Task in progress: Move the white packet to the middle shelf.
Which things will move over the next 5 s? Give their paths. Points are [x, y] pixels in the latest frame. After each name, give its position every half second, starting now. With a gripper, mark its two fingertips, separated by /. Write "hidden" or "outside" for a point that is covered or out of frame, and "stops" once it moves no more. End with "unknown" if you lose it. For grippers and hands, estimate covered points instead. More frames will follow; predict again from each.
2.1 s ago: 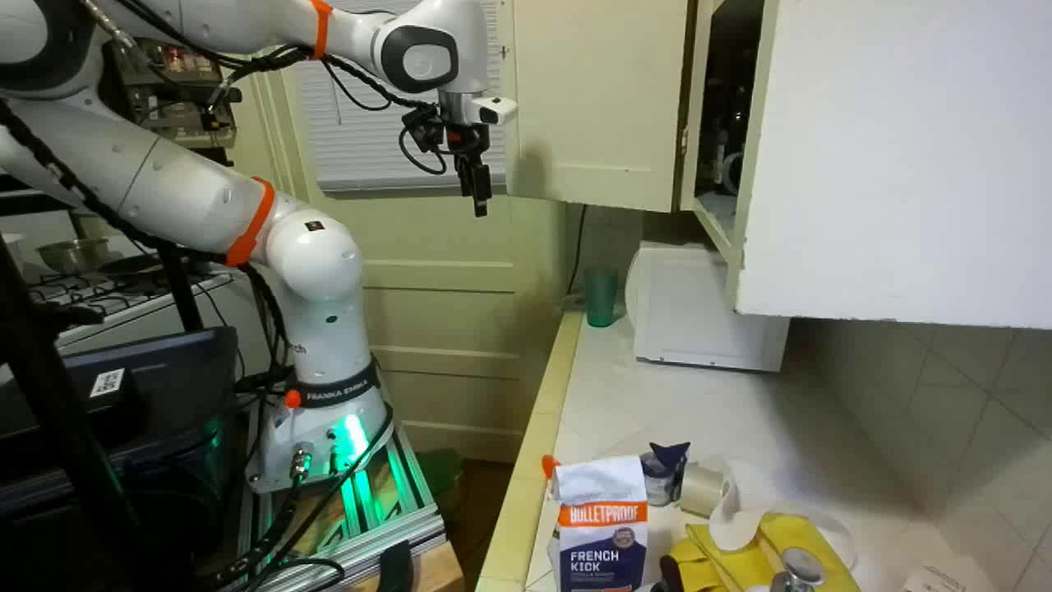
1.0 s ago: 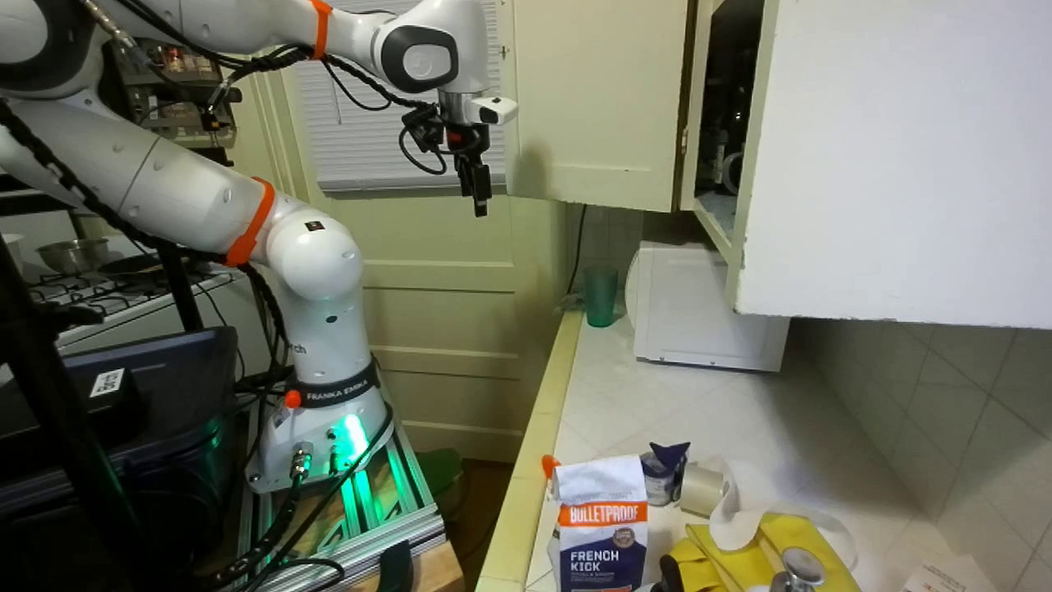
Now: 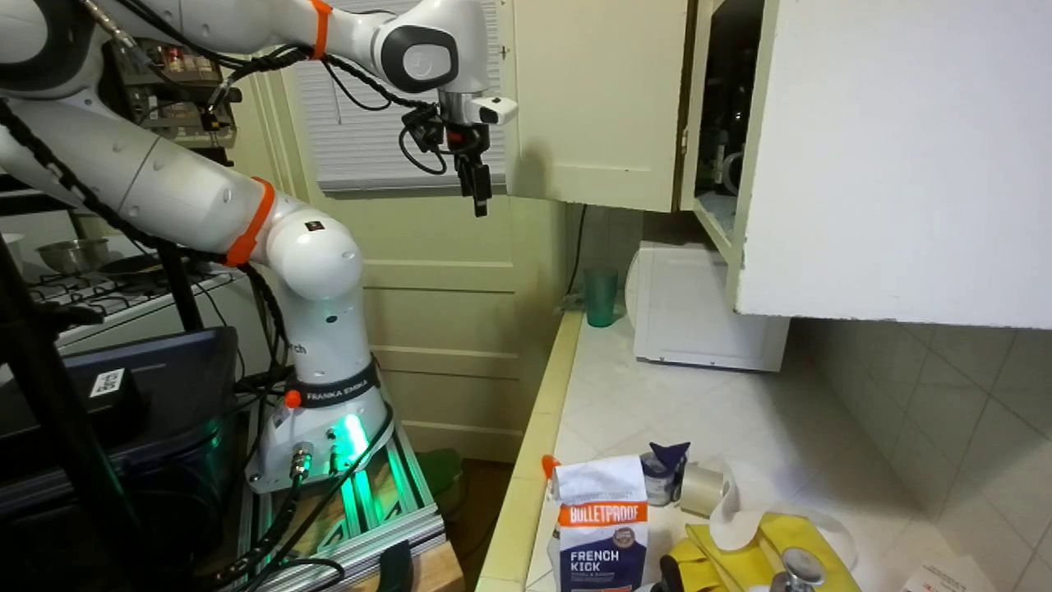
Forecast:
gripper: [483, 217]/[469, 199] [483, 217]/[469, 199] [504, 220]/[493, 201] [578, 215]/[564, 200] [647, 216]/[634, 199] [675, 209]/[664, 191] [703, 182]/[693, 165] [746, 160]/[741, 141] [771, 146]/[760, 128] [784, 135]/[773, 118] [798, 143]/[783, 124]

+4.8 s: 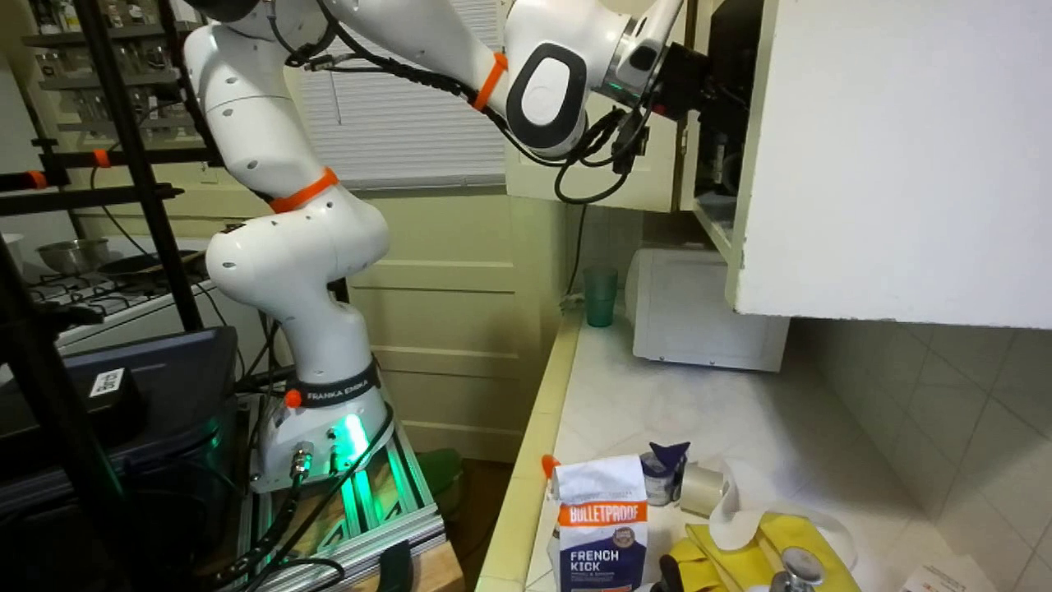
white packet with dark lettering: hidden hidden hidden hidden hidden hidden hidden [732, 96] [710, 46] [678, 4] hidden
white-green bag with blue clip: hidden hidden hidden hidden hidden [736, 191] [705, 183] [675, 162] [651, 118] [625, 66] hidden
gripper: [791, 141]/[777, 123] [805, 145]/[791, 128] [814, 146]/[809, 139] [816, 136]/[816, 136] [805, 129]/[805, 129] [778, 117]/[778, 117] [739, 121]/[738, 121] [703, 96]/[703, 96] [681, 47]/[681, 47] outside outside

